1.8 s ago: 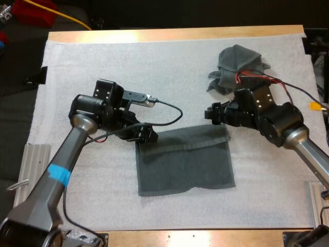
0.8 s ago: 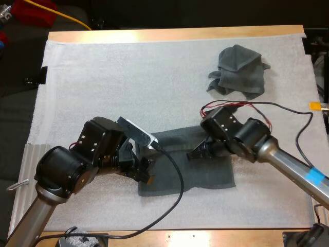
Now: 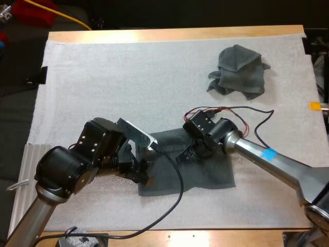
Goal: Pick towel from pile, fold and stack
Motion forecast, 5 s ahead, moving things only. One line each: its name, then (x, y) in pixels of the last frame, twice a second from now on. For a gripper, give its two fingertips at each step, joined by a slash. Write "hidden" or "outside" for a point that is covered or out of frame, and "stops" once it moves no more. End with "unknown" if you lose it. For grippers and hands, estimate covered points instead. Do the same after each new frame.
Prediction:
dark gray towel: (185, 160) (185, 160) (185, 159) (185, 158) (185, 156) (185, 152) stops
robot's right gripper: (198, 150)/(198, 150) (195, 149)/(196, 149) (194, 147)/(194, 147) (191, 139)/(191, 139) (191, 126)/(191, 126) (189, 114)/(190, 114) (178, 128)/(178, 128) (171, 139)/(171, 139) (169, 138)/(170, 138) (164, 133)/(164, 133) (158, 114)/(159, 114)

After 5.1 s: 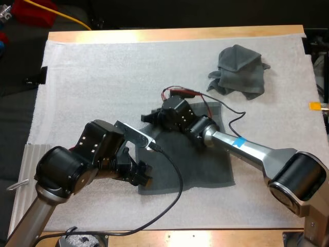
robot's left gripper: (130, 158)/(152, 165) (130, 158)/(152, 166) (130, 158)/(152, 166) (130, 158)/(152, 166) (130, 158)/(152, 166) (130, 158)/(152, 166) (130, 158)/(152, 166) (130, 158)/(152, 166) (121, 164)/(144, 172) (114, 174)/(137, 183) (114, 174)/(137, 183)
robot's right gripper: (157, 108)/(157, 108) (162, 106)/(162, 106) (169, 126)/(169, 125) (171, 136)/(171, 136) (168, 135)/(168, 134) (164, 131)/(164, 131) (151, 113)/(156, 110) (156, 113)/(174, 101) (182, 132)/(200, 118) (216, 159)/(236, 148) (231, 187)/(253, 180)

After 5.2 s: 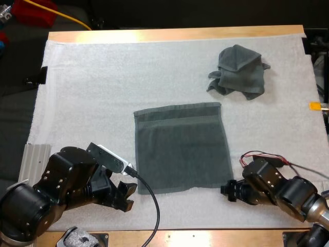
dark gray towel: (182, 148) (182, 148) (182, 148) (182, 148) (182, 148) (182, 148) (182, 148) (183, 148) (187, 153) (188, 154) (186, 150)
robot's left gripper: (113, 175)/(136, 184) (112, 177)/(135, 185) (113, 177)/(136, 185) (124, 180)/(148, 183) (133, 190)/(154, 186) (140, 194)/(161, 188) (147, 190)/(167, 185) (156, 188)/(157, 187) (158, 189)/(158, 189) (161, 204)/(161, 204) (157, 171)/(157, 171)
robot's right gripper: (226, 190)/(246, 186) (226, 177)/(243, 180) (220, 178)/(236, 181) (231, 178)/(231, 178) (231, 179)/(232, 179) (231, 179)/(231, 179) (231, 179)/(231, 179) (230, 179)/(231, 179) (238, 183)/(239, 183) (243, 195)/(243, 195) (226, 166)/(226, 166)

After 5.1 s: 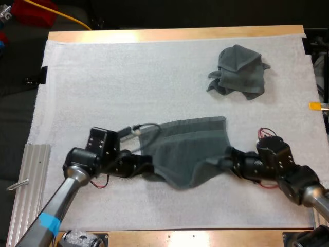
dark gray towel: (186, 150) (185, 146) (185, 143) (185, 143) (185, 143) (185, 143) (185, 143) (185, 143) (184, 143) (185, 143) (197, 143)
robot's left gripper: (153, 165)/(154, 165) (149, 142)/(149, 142) (145, 135)/(145, 135) (139, 138)/(152, 127) (134, 138)/(149, 132) (129, 146)/(145, 142) (136, 157)/(152, 155) (144, 163)/(161, 162) stops
robot's right gripper: (222, 160)/(222, 160) (214, 138)/(215, 138) (224, 128)/(224, 128) (220, 116)/(226, 120) (216, 119)/(232, 123) (221, 124)/(242, 123) (242, 127)/(260, 127) (233, 135)/(248, 135) (217, 138)/(232, 138) (211, 146)/(218, 145) (232, 144)/(233, 144)

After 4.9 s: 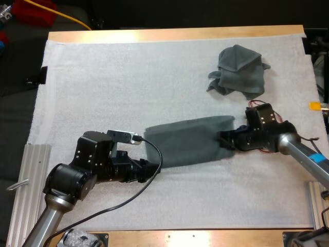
dark gray towel: (191, 142) (220, 146) (235, 147) (229, 146) (223, 148) stops
robot's left gripper: (143, 165)/(160, 164) (142, 164)/(160, 163) (141, 157)/(159, 156) (141, 157)/(159, 156) (141, 157)/(159, 156) (142, 157)/(160, 156) (142, 157)/(160, 156) (148, 152)/(165, 151) (163, 154)/(179, 151) (182, 156)/(199, 150) (197, 156)/(213, 147)
robot's right gripper: (227, 142)/(227, 142) (261, 152)/(262, 151) (272, 140)/(273, 139) (251, 143)/(252, 142) (224, 151)/(225, 150) (208, 154)/(223, 150) (198, 146)/(214, 140) (212, 146)/(230, 136) (219, 153)/(236, 141) (217, 155)/(234, 143) (227, 151)/(247, 140)

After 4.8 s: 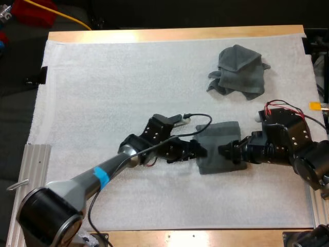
dark gray towel: (220, 148) (222, 148) (194, 144) (166, 140) (110, 132) (93, 133) (87, 137) (84, 141) stops
robot's left gripper: (191, 158)/(207, 150) (208, 161)/(223, 150) (217, 161)/(218, 160) (158, 143)/(159, 143) (108, 135)/(109, 135) (86, 136)/(88, 136) (74, 138)/(80, 139) (55, 136)/(78, 138) (81, 142)/(103, 141) (91, 137)/(112, 134) (85, 132)/(107, 131)
robot's right gripper: (220, 151)/(239, 140) (228, 152)/(248, 141) (229, 153)/(250, 142) (226, 156)/(245, 146) (222, 159)/(239, 148) (214, 148)/(230, 137) (214, 148)/(230, 137) (214, 148)/(230, 137) (216, 146)/(233, 134) (241, 134)/(262, 123) (277, 127)/(303, 119)

